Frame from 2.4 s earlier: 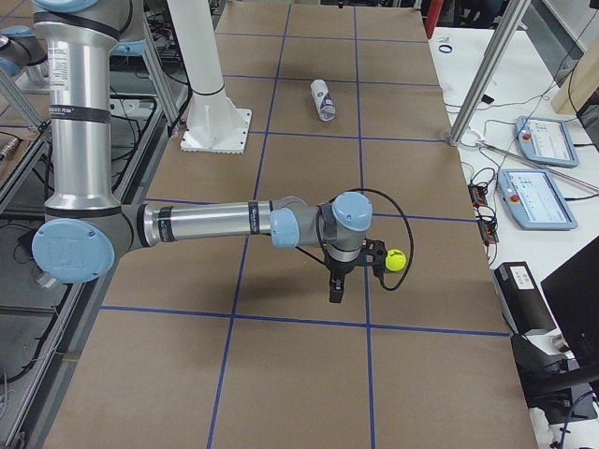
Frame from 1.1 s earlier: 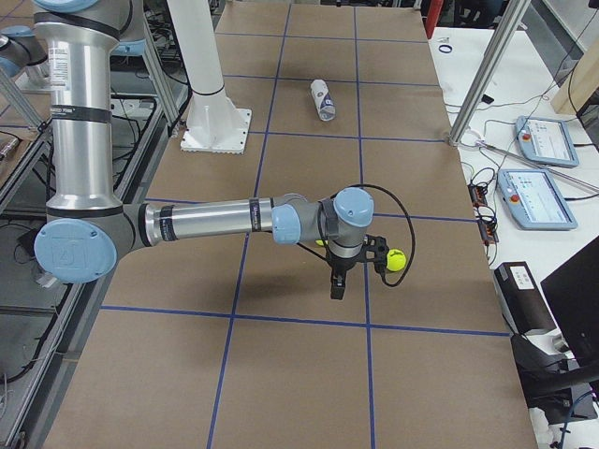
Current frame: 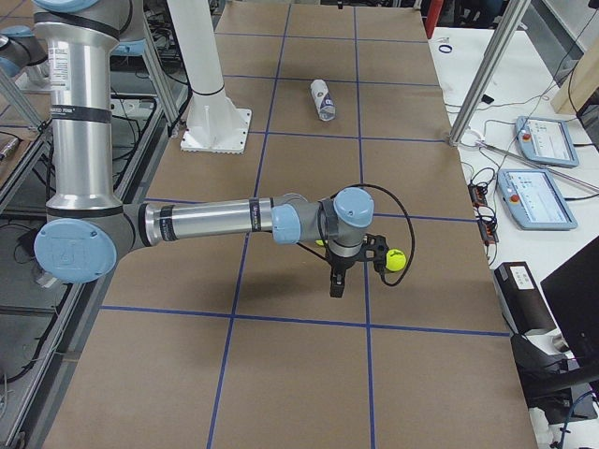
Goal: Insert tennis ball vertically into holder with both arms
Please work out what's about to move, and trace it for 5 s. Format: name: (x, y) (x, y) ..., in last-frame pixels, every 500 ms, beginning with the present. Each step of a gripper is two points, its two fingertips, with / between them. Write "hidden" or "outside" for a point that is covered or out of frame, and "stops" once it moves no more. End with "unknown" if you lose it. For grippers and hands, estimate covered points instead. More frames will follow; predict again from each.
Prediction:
robot's left gripper: (345, 4)/(340, 11) (347, 16)/(340, 22) (352, 45)/(339, 49) (351, 62)/(334, 66) (345, 76)/(328, 80) (336, 90)/(318, 93) (338, 103)/(320, 106) (338, 106)/(319, 108) (338, 107)/(319, 110) stops

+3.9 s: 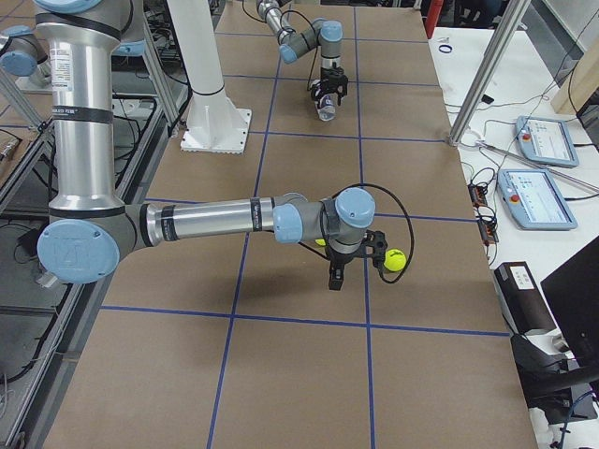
clear tennis ball can: (323, 99) (323, 99) (323, 99) (324, 98) (329, 93) (333, 89) (338, 91) (343, 96) (343, 100) (339, 104) (334, 108)
robot's left gripper: (337, 107)/(319, 110) (338, 107)/(319, 110) (337, 110)/(319, 113) (337, 111)/(318, 114) (336, 111)/(320, 114) (345, 95)/(329, 99) (352, 88)/(335, 92) (363, 81)/(346, 84) (357, 83)/(341, 85) (349, 85)/(333, 86) (347, 89)/(331, 91)
robot's right gripper: (334, 256)/(332, 285) (335, 255)/(333, 284) (335, 255)/(333, 284) (335, 254)/(334, 283) (339, 250)/(338, 279) (342, 248)/(340, 277) (343, 246)/(342, 275) (347, 242)/(347, 271) (349, 240)/(348, 269) stops

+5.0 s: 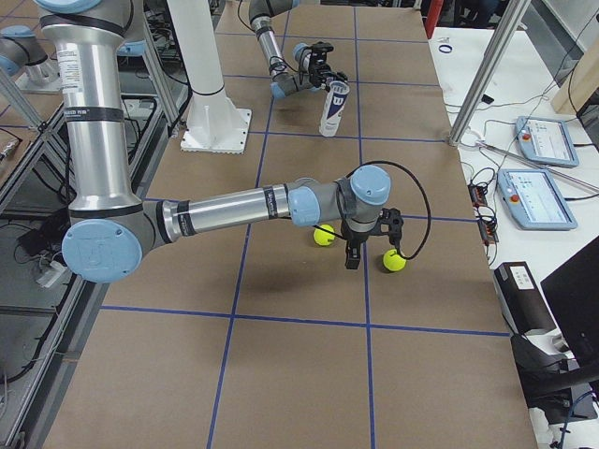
clear tennis ball can: (333, 109) (332, 109) (330, 110) (328, 111) (325, 113) stops
robot's left gripper: (346, 89)/(330, 91) (342, 90)/(326, 94) (340, 91)/(324, 95) (338, 91)/(322, 96) (335, 93)/(318, 97) (335, 91)/(314, 95) (334, 89)/(313, 93) (332, 86)/(312, 89) (331, 87)/(311, 90) (328, 90)/(308, 93) (328, 94)/(308, 97)

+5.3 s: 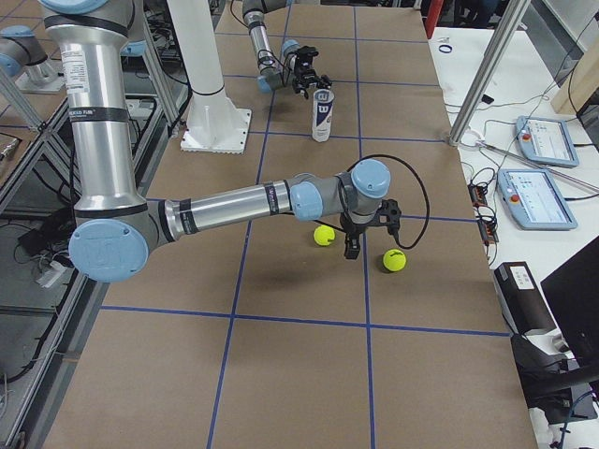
yellow tennis ball: (324, 235) (324, 235) (324, 235) (324, 235) (324, 235) (324, 235) (324, 234) (325, 233) (325, 232) (331, 204) (339, 158)
robot's right gripper: (347, 226)/(348, 254) (336, 212)/(341, 238) (326, 208)/(332, 233) (322, 209)/(328, 233) (321, 209)/(328, 233) (320, 212)/(328, 234) (322, 218)/(330, 239) (319, 224)/(327, 245) (320, 228)/(326, 242) (328, 202)/(332, 216) (340, 149)/(341, 162)

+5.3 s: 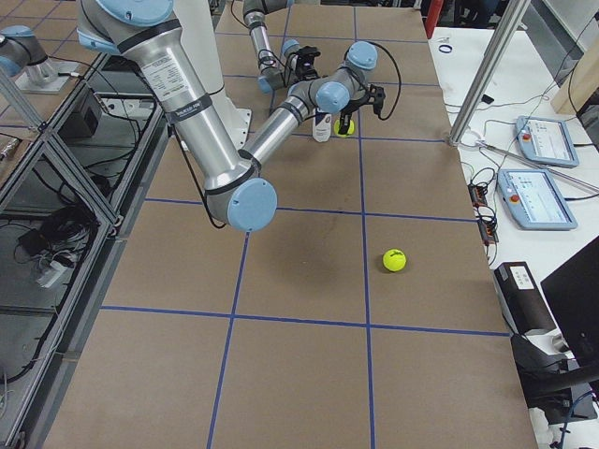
yellow tennis ball: (344, 127) (338, 111) (333, 94) (327, 94) (322, 112) (318, 131) stops
robot's right gripper: (342, 120)/(341, 134) (344, 85)/(340, 99) (334, 78)/(331, 92) (326, 79)/(323, 92) (325, 80)/(321, 95) (324, 77)/(320, 97) (328, 85)/(324, 105) (345, 138)/(343, 158) (371, 195)/(371, 217) (388, 228)/(389, 250) (393, 245)/(395, 267)

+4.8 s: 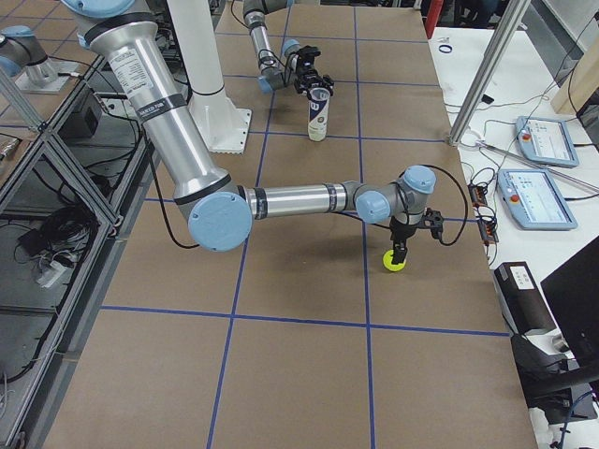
yellow tennis ball: (394, 260) (394, 260) (395, 249) (391, 228) (361, 170) (332, 111) (322, 91) (321, 89) (321, 90) (319, 106) (318, 120)
robot's right gripper: (393, 241)/(394, 263) (392, 247)/(395, 269) (392, 252)/(394, 270) (391, 219)/(392, 234) (350, 135)/(345, 149) (327, 93)/(321, 107) (322, 82)/(316, 95) (322, 81)/(317, 94) (324, 78)/(317, 94) (325, 77)/(317, 95) (328, 82)/(320, 100)

